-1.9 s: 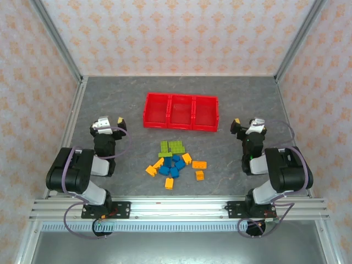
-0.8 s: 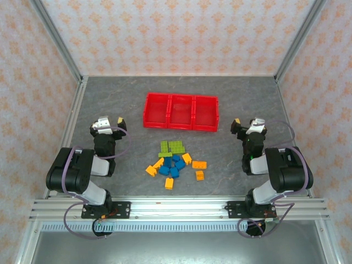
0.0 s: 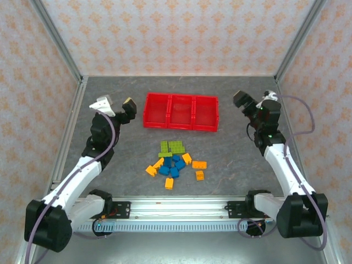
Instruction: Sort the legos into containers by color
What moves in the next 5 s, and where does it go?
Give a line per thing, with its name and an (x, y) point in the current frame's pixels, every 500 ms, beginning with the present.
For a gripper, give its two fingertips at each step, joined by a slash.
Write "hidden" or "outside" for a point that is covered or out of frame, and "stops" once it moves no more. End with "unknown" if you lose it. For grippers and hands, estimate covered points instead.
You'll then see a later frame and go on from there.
small orange square brick: (200, 175) (200, 175) hidden hidden hidden hidden hidden (206, 118) stops
robot's left gripper: (110, 104)/(129, 99) (115, 130)/(133, 125) (122, 135)/(139, 132) (119, 134)/(136, 133) stops
robot's right gripper: (239, 94)/(253, 104) (195, 159)/(212, 163) (192, 180)/(209, 180) (195, 176)/(202, 175) (187, 163)/(193, 162) (197, 118)/(202, 118) (199, 110)/(207, 110) (198, 114)/(216, 115) (194, 156)/(213, 156) (188, 158)/(204, 158) (193, 163)/(210, 162)

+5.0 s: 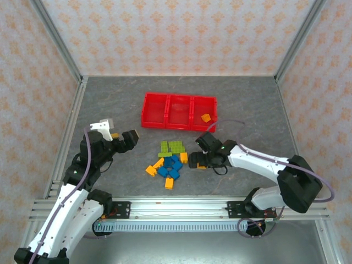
long orange brick: (200, 165) hidden hidden hidden hidden hidden hidden (203, 108) stops
robot's right gripper: (193, 163)/(210, 162) (192, 167)/(208, 168) (197, 168)/(208, 167) (194, 146)/(205, 146) (194, 111)/(204, 111) (189, 106)/(206, 106) (190, 102)/(209, 104) (181, 146)/(195, 145) (179, 155)/(190, 154) (181, 155)/(190, 154) (188, 147)/(193, 146)

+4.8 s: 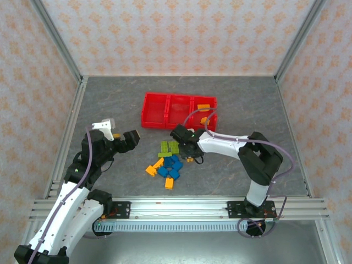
orange studded brick: (189, 157) hidden hidden (200, 113) stops
robot's left gripper: (119, 135)/(136, 132) (121, 135)/(137, 132) (121, 135)/(137, 132) (121, 135)/(138, 132) (122, 137)/(139, 133) (146, 154)/(161, 155) (161, 175)/(176, 178) (161, 181)/(173, 183) (163, 181)/(175, 184) (167, 182)/(172, 183) (172, 176)/(177, 177)
robot's right gripper: (186, 154)/(192, 153) (198, 107)/(203, 106) (201, 104)/(206, 103) (193, 104)/(208, 102) (197, 116)/(216, 115) (200, 124)/(219, 123) (201, 123)/(220, 123) (202, 123)/(221, 122) (202, 123)/(221, 122) (202, 123)/(221, 122) (204, 121)/(223, 121)

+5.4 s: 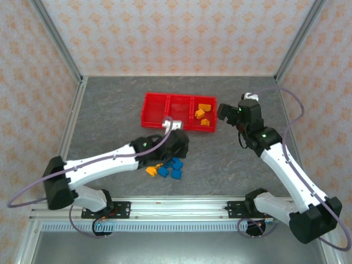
robot's left gripper: (179, 144)/(184, 144) (196, 109)/(201, 110) (198, 110)/(203, 111) (192, 105)/(203, 106) (178, 110)/(198, 114) (173, 146)/(190, 153) (166, 164)/(182, 167) (171, 166)/(185, 168) (176, 168)/(186, 169) (173, 172)/(183, 173) (171, 172)/(184, 174)
robot's right gripper: (223, 107)/(244, 113) (232, 120)/(252, 126) (232, 121)/(252, 127) (232, 121)/(253, 127) (232, 121)/(252, 127) (225, 124)/(244, 130) (221, 125)/(240, 131) (222, 124)/(241, 131) (223, 123)/(242, 130) stops

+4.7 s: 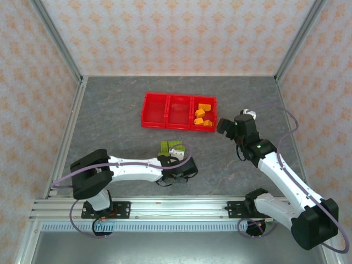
blue brick: hidden hidden hidden hidden hidden (180, 107) (183, 115) stops
robot's left gripper: (172, 172)/(183, 174) (171, 173)/(184, 174) (175, 177)/(183, 178) (179, 159)/(187, 160) (177, 109)/(184, 110) (173, 100)/(182, 101) (166, 101)/(184, 104) (173, 129)/(192, 135) (173, 152)/(191, 159) (175, 157)/(192, 164) (177, 163)/(190, 168)
robot's right gripper: (223, 123)/(242, 129) (224, 122)/(243, 129) (224, 123)/(243, 130) (228, 121)/(248, 129) (233, 119)/(253, 128) (237, 123)/(256, 131) (232, 124)/(251, 132) (224, 127)/(243, 134) (219, 129)/(238, 135) stops

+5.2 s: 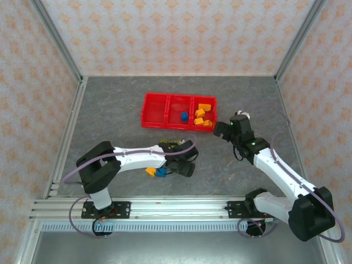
robot's left gripper: (177, 165)/(189, 170) (178, 167)/(188, 171) (183, 162)/(188, 164) (179, 122)/(185, 123) (179, 108)/(185, 109) (174, 102)/(182, 103) (170, 103)/(185, 105) (168, 126)/(188, 131) (176, 148)/(189, 151) (177, 151)/(187, 153) (175, 154)/(183, 156)
robot's right gripper: (219, 126)/(238, 132) (221, 125)/(240, 131) (223, 125)/(241, 132) (232, 119)/(250, 128) (234, 123)/(252, 132) (236, 122)/(254, 131) (235, 122)/(253, 131) (230, 122)/(248, 130) stops

